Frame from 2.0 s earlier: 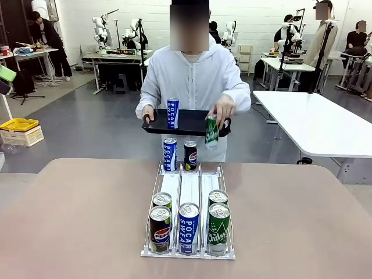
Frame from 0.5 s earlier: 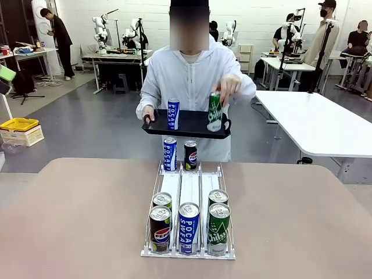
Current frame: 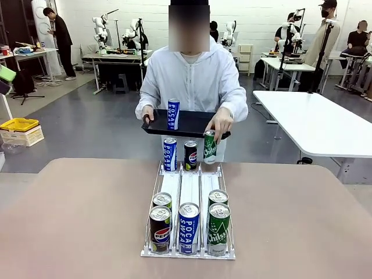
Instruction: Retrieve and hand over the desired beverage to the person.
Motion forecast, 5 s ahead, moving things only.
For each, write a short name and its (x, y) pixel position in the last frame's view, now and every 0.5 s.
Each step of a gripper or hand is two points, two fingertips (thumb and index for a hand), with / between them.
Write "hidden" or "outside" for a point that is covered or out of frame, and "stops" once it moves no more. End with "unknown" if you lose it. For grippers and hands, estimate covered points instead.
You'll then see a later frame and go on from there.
green Chilsung cider can: (210, 147) (210, 155) stops
blue Pocari Sweat can: (173, 115) (172, 114) (172, 115) (170, 117) (171, 117) (176, 114) (181, 111) stops
black serving tray: (187, 124) (185, 124) (184, 125) (183, 126) (185, 126) (189, 123) (195, 120) stops
hand on the left: (152, 120)/(147, 124) (151, 120)/(146, 123) (150, 121)/(145, 124) (149, 122)/(144, 126) (151, 122)/(145, 126) (156, 119)/(150, 124) (162, 114)/(154, 120) (164, 112)/(157, 119) stops
hand on the right: (206, 133)/(216, 139) (206, 139)/(216, 148) (219, 122)/(224, 132) (217, 121)/(224, 130) (218, 119)/(225, 129) (223, 116)/(229, 125) (229, 115)/(234, 124) (231, 115)/(236, 123) (232, 115)/(237, 122) outside outside
robot's right gripper: outside outside outside outside outside (292, 144)/(267, 141) (279, 153)/(247, 146) (279, 151)/(247, 144) (264, 163)/(232, 158) (241, 192)/(206, 187) (238, 204)/(203, 199)

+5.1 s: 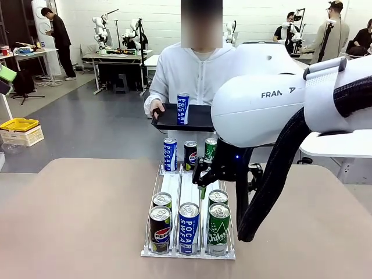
green Chilsung cider can: (217, 214) (217, 214) (217, 214) (217, 214) (217, 214) (217, 214) (218, 214) (218, 214) (216, 217) (220, 187) (229, 128)
robot's right gripper: (238, 202)/(203, 197) (239, 202)/(204, 197) (241, 214)/(205, 210) (237, 220)/(202, 216) (240, 220)/(205, 216) (240, 220)/(205, 216) (230, 224)/(209, 223) (230, 224)/(209, 223) (229, 224)/(208, 223) (234, 188)/(204, 190) (244, 102)/(216, 99)

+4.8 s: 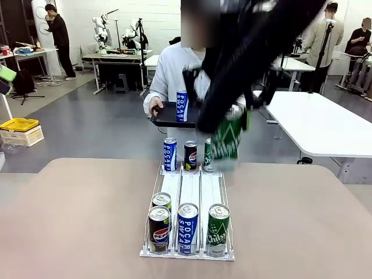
green Chilsung cider can: (227, 138) (232, 113) (234, 107) (232, 110) (232, 109) (232, 109) (232, 109) (227, 115) (221, 122) (216, 129) (216, 139)
blue Pocari Sweat can: (182, 106) (180, 103) (179, 106) (176, 118) (169, 131) (168, 137) (166, 138) (167, 138) (170, 137) stops
black serving tray: (196, 116) (195, 113) (196, 118) (194, 130) (189, 143) (189, 148) (186, 148) (188, 148) (190, 147) stops
hand on the left: (162, 108)/(155, 116) (157, 104)/(153, 113) (152, 106)/(150, 116) (144, 116)/(142, 128) (133, 128)/(132, 143) (130, 135)/(130, 150) (128, 136)/(128, 151) (130, 135)/(129, 150) (133, 134)/(132, 149) stops
hand on the right: outside (242, 109)/(244, 119) (244, 111)/(246, 125) (243, 120)/(247, 138) (240, 132)/(246, 150) (239, 137)/(246, 154) (237, 138)/(244, 155) (239, 138)/(245, 154) (243, 139)/(249, 154) stops
robot's right gripper: (243, 128)/(211, 127) (248, 92)/(223, 90) (249, 102)/(227, 100) (246, 101)/(223, 98) (247, 101)/(224, 98) (247, 101)/(224, 98) (247, 101)/(224, 98) (245, 106)/(224, 104) (234, 115)/(214, 114) (228, 121)/(208, 120) (227, 130)/(208, 130)

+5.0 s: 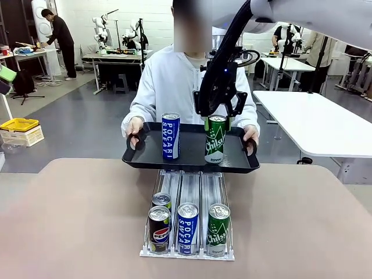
green Chilsung cider can: (216, 139) (217, 153) (217, 147) (219, 135) (236, 118) (272, 106) (301, 98) (316, 90) (322, 99) (327, 108) (334, 116)
blue Pocari Sweat can: (171, 137) (171, 144) (170, 139) (172, 130) (190, 116) (232, 107) (273, 101) (307, 96) (326, 107) (334, 116) (339, 124)
black serving tray: (191, 147) (190, 152) (190, 149) (191, 140) (205, 127) (238, 119) (270, 109) (295, 104) (311, 114) (319, 123) (324, 130)
hand on the left: (134, 133)/(134, 148) (135, 138)/(134, 153) (134, 135)/(134, 150) (135, 128)/(135, 141) (150, 118)/(153, 129) (190, 112)/(194, 125) (237, 109)/(243, 120) (289, 109)/(290, 116) (323, 124)/(318, 130) (337, 137)/(333, 142) (345, 146)/(342, 151)
hand on the right: (244, 139)/(250, 154) (242, 145)/(248, 160) (242, 140)/(247, 155) (241, 131)/(246, 145) (246, 116)/(254, 126) (258, 102)/(267, 107) (269, 94)/(277, 97) (285, 91)/(279, 93) (292, 101)/(287, 105) (298, 109)/(292, 113) (305, 116)/(298, 119)
robot's right gripper: (227, 130)/(208, 130) (231, 128)/(204, 128) (233, 126)/(203, 126) (234, 122)/(203, 122) (292, 84)/(258, 81) (359, 90)/(333, 85) (357, 95)/(332, 89) (364, 93)/(356, 86) outside/(368, 105) outside/(367, 102) (371, 111)/(367, 102)

